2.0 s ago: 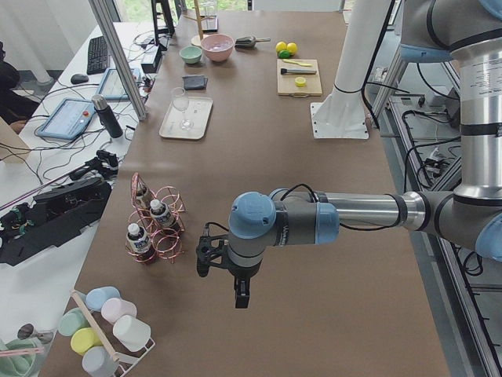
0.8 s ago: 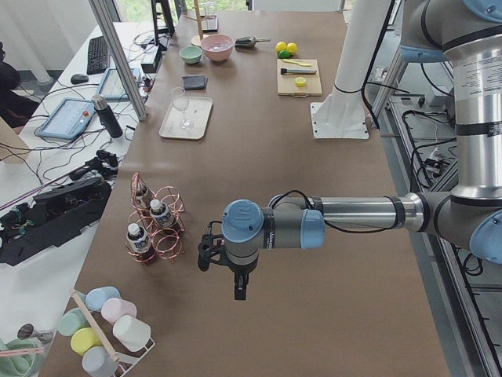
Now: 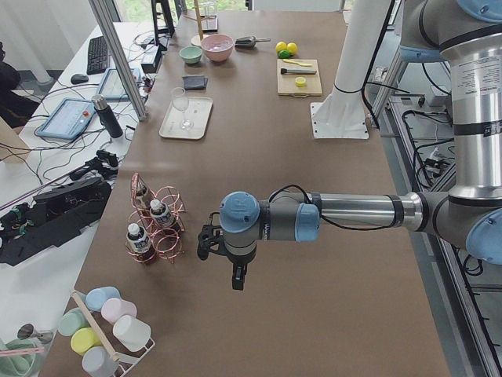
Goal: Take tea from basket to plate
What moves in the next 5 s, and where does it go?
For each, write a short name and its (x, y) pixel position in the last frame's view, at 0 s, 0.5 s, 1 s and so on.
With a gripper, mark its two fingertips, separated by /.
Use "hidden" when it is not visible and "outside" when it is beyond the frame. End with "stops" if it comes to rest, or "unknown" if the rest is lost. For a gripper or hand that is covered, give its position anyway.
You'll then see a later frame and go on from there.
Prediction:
robot's left gripper: (240, 283)/(244, 254) (240, 285)/(245, 256) (241, 288)/(245, 258) (241, 288)/(245, 258) (240, 286)/(242, 256) (223, 265)/(212, 238) (201, 232)/(181, 214) (179, 215)/(154, 199) (152, 196)/(123, 185) (139, 192)/(108, 187) (145, 190)/(116, 186)
robot's right gripper: (247, 7)/(247, 0) (247, 7)/(247, 0) (246, 7)/(245, 0) (242, 11)/(239, 6) (239, 22)/(231, 18) (238, 33)/(227, 30) (245, 40)/(231, 39) (247, 37)/(231, 36) (251, 43)/(234, 40) (257, 48)/(239, 46) (257, 48)/(240, 46)

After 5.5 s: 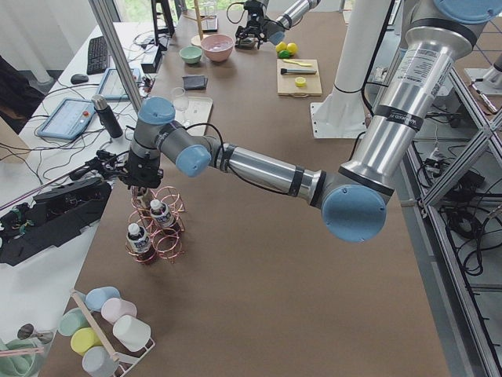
copper wire basket: (156, 221) (159, 218) (183, 193) (219, 157) (239, 131) (245, 114) (249, 103) stops
tea bottle with white cap: (144, 199) (147, 196) (170, 173) (205, 141) (226, 116) (232, 98) (239, 87) (246, 86) stops
tea bottle with white cap: (140, 243) (144, 240) (169, 215) (204, 178) (226, 149) (233, 128) (238, 113) stops
tea bottle with white cap: (164, 217) (167, 213) (192, 189) (227, 155) (247, 129) (252, 112) (258, 101) (262, 101) stops
robot's left gripper: (141, 189)/(126, 187) (137, 187)/(129, 185) (164, 149)/(157, 148) (217, 108)/(211, 106) (244, 74)/(239, 73) (246, 67)/(241, 66) (251, 69)/(246, 68) stops
robot's right gripper: (257, 49)/(240, 47) (257, 49)/(240, 47) (257, 49)/(240, 47) (257, 49)/(240, 47) (257, 49)/(240, 48) (258, 50)/(240, 48) (257, 53)/(240, 52) (258, 58)/(241, 56) (261, 64)/(243, 60) (255, 71)/(238, 66) (250, 75)/(233, 70)

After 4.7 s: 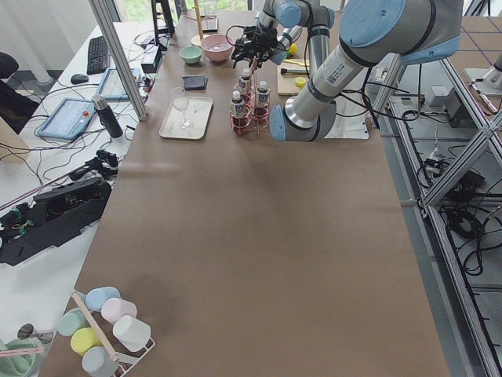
copper wire basket: (251, 104) (251, 104) (251, 105) (251, 105) (251, 105) (250, 105) (251, 104) (222, 137) (186, 179) (153, 218) (136, 242)
tea bottle with white cap: (246, 86) (245, 86) (244, 83) (243, 77) (240, 69) (228, 53) (204, 46) (192, 58) (187, 71) (184, 83) (189, 91)
tea bottle with white cap: (238, 112) (238, 112) (238, 113) (238, 113) (238, 113) (238, 114) (239, 115) (209, 152) (171, 197) (135, 240) (114, 267)
tea bottle with white cap: (262, 101) (262, 101) (262, 101) (262, 101) (262, 101) (262, 101) (262, 101) (232, 134) (196, 176) (163, 215) (146, 238)
robot's left gripper: (254, 70)/(250, 69) (254, 70)/(250, 69) (254, 71)/(250, 70) (254, 72)/(249, 70) (253, 73)/(249, 71) (253, 75)/(248, 73) (251, 73)/(246, 72) (240, 84)/(235, 83) (196, 126)/(190, 125) (127, 203)/(119, 202) (108, 238)/(87, 233)
robot's right gripper: (252, 73)/(235, 68) (248, 75)/(232, 71) (244, 76)/(235, 73) (245, 73)/(238, 71) (242, 52)/(235, 51) (231, 24)/(224, 22) (203, 25)/(197, 22) (175, 38)/(171, 35) (173, 58)/(169, 54) (181, 72)/(177, 68) (185, 77)/(181, 74)

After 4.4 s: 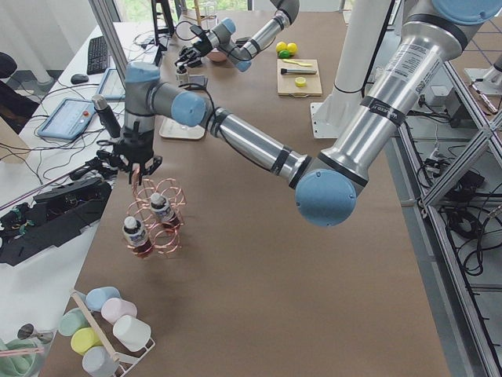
copper wire basket: (155, 215) (138, 239) (132, 247) stops
tea bottle with white cap: (184, 82) (189, 90) stops
tea bottle with white cap: (137, 236) (116, 263) (109, 273) stops
tea bottle with white cap: (165, 212) (148, 235) (143, 243) stops
robot's left gripper: (134, 193)/(126, 192) (107, 237)/(91, 234) (115, 225)/(81, 216) (153, 216)/(125, 204) (172, 231)/(155, 210) (192, 238)/(182, 214) (203, 241)/(194, 216) (205, 243)/(198, 218) (203, 253)/(207, 226) (209, 262)/(214, 234) (216, 269)/(213, 241)
robot's right gripper: (180, 70)/(176, 67) (185, 77)/(181, 74) (185, 77)/(182, 74) (188, 76)/(180, 69) (192, 70)/(181, 62) (193, 62)/(181, 54) (198, 52)/(190, 46) (208, 50)/(204, 45) (224, 38)/(222, 35) (239, 29)/(240, 26) (249, 24)/(253, 20)

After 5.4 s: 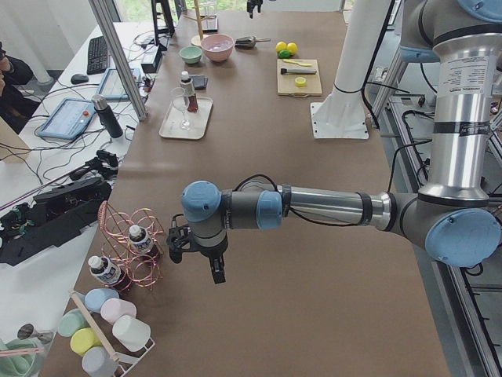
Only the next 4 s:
robot's left gripper: (220, 276)/(216, 248) (226, 285)/(225, 255) (222, 282)/(222, 252) (221, 278)/(223, 249) (223, 280)/(228, 251) stops
robot's right gripper: (252, 20)/(258, 15) (248, 13)/(255, 7) (253, 9)/(257, 3) stops

